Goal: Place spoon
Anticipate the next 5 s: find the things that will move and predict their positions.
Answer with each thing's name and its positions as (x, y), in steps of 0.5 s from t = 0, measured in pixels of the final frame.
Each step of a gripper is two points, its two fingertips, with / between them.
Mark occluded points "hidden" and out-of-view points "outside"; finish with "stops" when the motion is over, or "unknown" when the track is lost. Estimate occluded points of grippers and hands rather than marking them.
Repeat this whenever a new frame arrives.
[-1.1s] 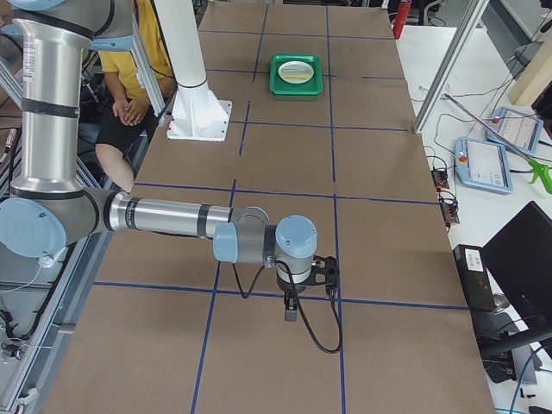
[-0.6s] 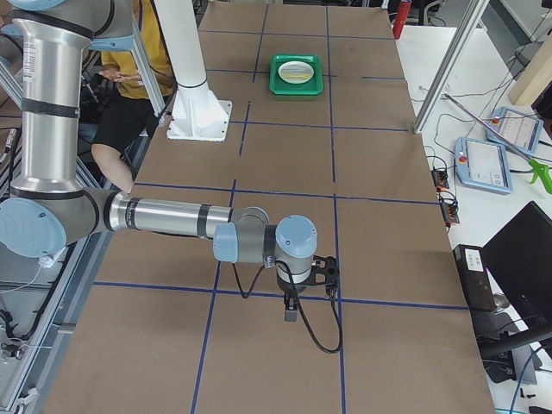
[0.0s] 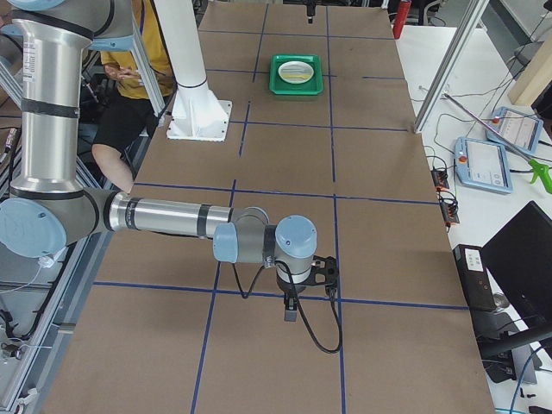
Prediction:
right gripper: (310, 23)/(310, 21) (305, 47)/(305, 44) (300, 71)/(300, 68) (298, 75)/(298, 72) (296, 78)/(296, 76) (296, 78)/(296, 77) (297, 75)/(297, 73) (299, 77)/(299, 75) (301, 83)/(301, 80) (304, 80)/(304, 77) (312, 47)/(312, 44)

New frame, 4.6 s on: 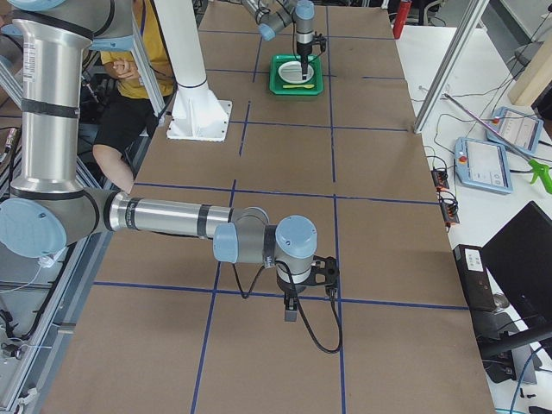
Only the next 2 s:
right gripper: (304, 79)/(304, 77) (313, 41)/(313, 39) (319, 14)/(319, 11) outside outside

